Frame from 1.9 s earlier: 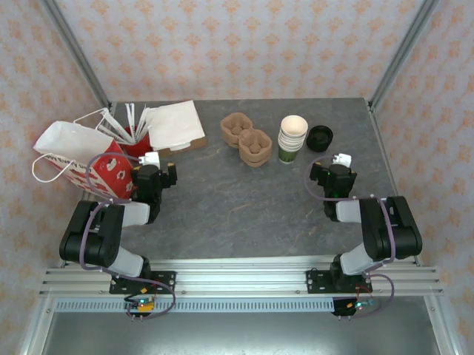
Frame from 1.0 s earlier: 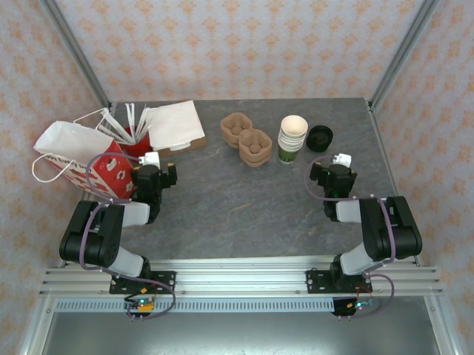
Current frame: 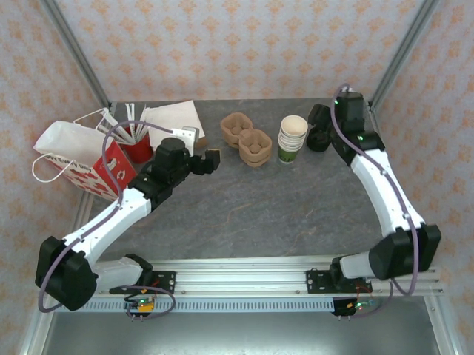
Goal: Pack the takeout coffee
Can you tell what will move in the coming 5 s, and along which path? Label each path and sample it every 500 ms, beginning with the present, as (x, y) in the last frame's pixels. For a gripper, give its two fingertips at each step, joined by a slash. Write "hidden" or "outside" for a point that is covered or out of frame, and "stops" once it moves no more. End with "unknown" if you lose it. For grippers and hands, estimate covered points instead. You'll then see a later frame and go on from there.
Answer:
green paper cup: (293, 131) (293, 131) (293, 131) (293, 131) (294, 126) (289, 125) (252, 168) (240, 180) stops
robot's left gripper: (191, 147)/(215, 151) (194, 155)/(219, 159) (192, 155)/(218, 159) (192, 155)/(218, 159) (192, 155)/(218, 159) (192, 156)/(217, 159) (171, 153)/(200, 152) (160, 156)/(189, 153) (160, 157)/(189, 153) (180, 157)/(208, 158) (204, 151)/(230, 155)
robot's right gripper: (317, 112)/(332, 119) (306, 126)/(315, 129) (304, 124)/(309, 125) (304, 126)/(307, 127) (305, 123)/(307, 124) (312, 105)/(314, 106) (265, 156)/(266, 156) (250, 171)/(252, 171) (248, 173)/(253, 173) (272, 141)/(287, 142) (340, 125)/(354, 133)

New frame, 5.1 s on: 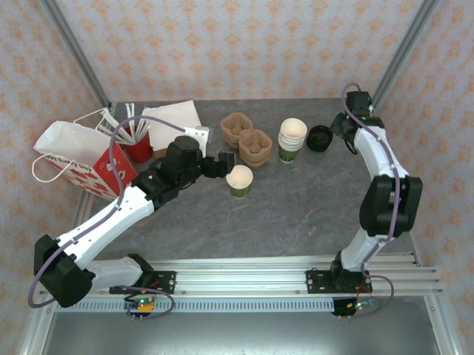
black plastic lid: (320, 137) (320, 137) (320, 137) (320, 137) (320, 137) (323, 129) (304, 131) (280, 136) (267, 137) (261, 136) (233, 138)
robot's left gripper: (205, 151)/(231, 155) (205, 151)/(231, 155) (205, 151)/(231, 155) (206, 152)/(232, 156) (206, 152)/(232, 156) (206, 152)/(232, 156) (214, 153)/(239, 157) (243, 139)/(265, 141) (256, 143)/(268, 142) (253, 137)/(258, 138) (223, 135)/(229, 138)
robot's right gripper: (338, 127)/(351, 133) (330, 138)/(340, 142) (329, 140)/(335, 142) (329, 138)/(334, 140) (330, 139)/(333, 140) (332, 135)/(335, 136) (334, 126)/(337, 127) (289, 139)/(292, 139) (279, 138)/(282, 138) (274, 140)/(286, 141) (257, 120)/(264, 132)

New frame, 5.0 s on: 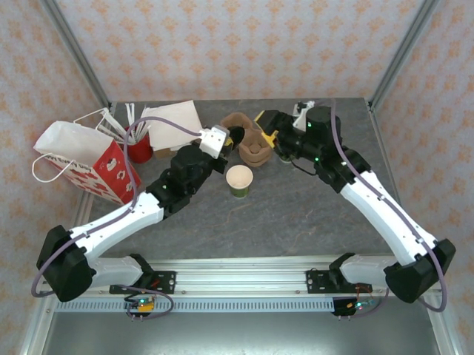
black plastic lid: (233, 138) (234, 135) (236, 134) (245, 135) (255, 137) (254, 139) (253, 141) (252, 143) (251, 147) (248, 155) (245, 163)
robot's left gripper: (223, 135)/(229, 138) (223, 132)/(228, 136) (223, 133)/(230, 138) (220, 137)/(236, 150) (233, 135)/(246, 150) (243, 137)/(253, 151) (248, 138)/(256, 151) (249, 140)/(256, 153) (249, 142)/(254, 154) (249, 143)/(254, 153) (236, 149)/(248, 158)
robot's right gripper: (256, 119)/(263, 132) (235, 123)/(239, 135) (234, 125)/(235, 129) (258, 126)/(259, 128) (255, 132)/(256, 133) (254, 136)/(255, 137) (251, 139)/(252, 139) (251, 141)/(252, 141) (252, 142)/(252, 143) (251, 142)/(252, 143) (272, 129)/(284, 135)

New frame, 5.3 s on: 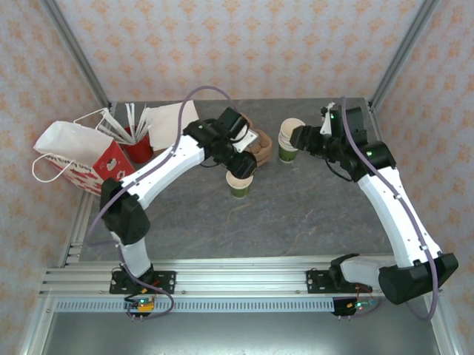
black plastic lid: (244, 167) (242, 171) (240, 175) (239, 177) stops
robot's left gripper: (235, 160)/(248, 170) (231, 167)/(244, 178) (232, 170)/(245, 180) (233, 171)/(245, 181) (233, 172)/(245, 182) (232, 173)/(245, 183) (233, 174)/(245, 184) (232, 175)/(244, 185) (233, 172)/(246, 183) stops
robot's right gripper: (294, 137)/(312, 143) (307, 156)/(327, 161) (306, 164)/(328, 169) (306, 164)/(328, 169) (305, 164)/(328, 169) (305, 165)/(328, 169) stops

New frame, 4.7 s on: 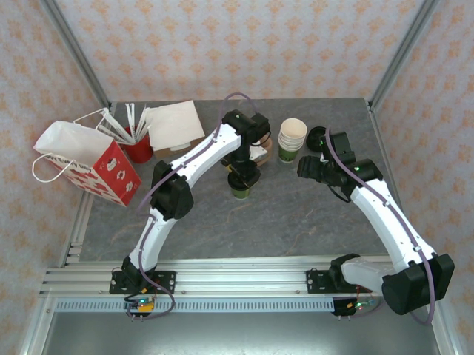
robot's left gripper: (234, 173)/(248, 184) (233, 172)/(249, 185) (231, 165)/(247, 177) (204, 166)/(222, 173) (178, 159)/(198, 161) (176, 160)/(197, 162) (176, 161)/(196, 163) stops
robot's right gripper: (304, 168)/(326, 172) (304, 168)/(326, 172) (299, 169)/(320, 172) (261, 179)/(280, 177) (241, 179)/(259, 167) (236, 180)/(252, 168) (234, 180)/(251, 168) (233, 181)/(251, 169) (234, 182)/(251, 171) stops

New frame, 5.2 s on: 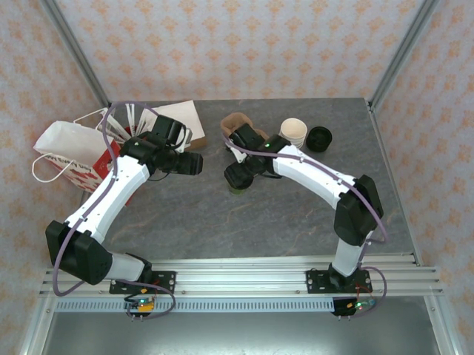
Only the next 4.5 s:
green paper cup: (238, 180) (236, 180) (236, 180) (241, 182) (249, 184) (258, 185) (269, 184) (280, 183) (287, 182) (287, 182)
black plastic lid: (238, 177) (236, 175) (236, 175) (241, 177) (249, 179) (259, 180) (270, 178) (281, 177) (288, 176) (288, 176)
robot's left gripper: (178, 163)/(198, 165) (180, 164)/(199, 166) (174, 162)/(193, 162) (168, 161)/(188, 161) (168, 161)/(188, 160) (169, 162)/(189, 161) (170, 162)/(190, 161) (170, 162)/(190, 161) (166, 157)/(187, 156) (87, 139)/(112, 127)
robot's right gripper: (233, 179)/(251, 167) (233, 181)/(251, 171) (226, 177)/(250, 165) (220, 176)/(243, 164) (227, 179)/(246, 168) (259, 180)/(281, 171) (275, 177)/(299, 172) (275, 174)/(301, 169) (249, 150)/(273, 142) (243, 156)/(266, 149)

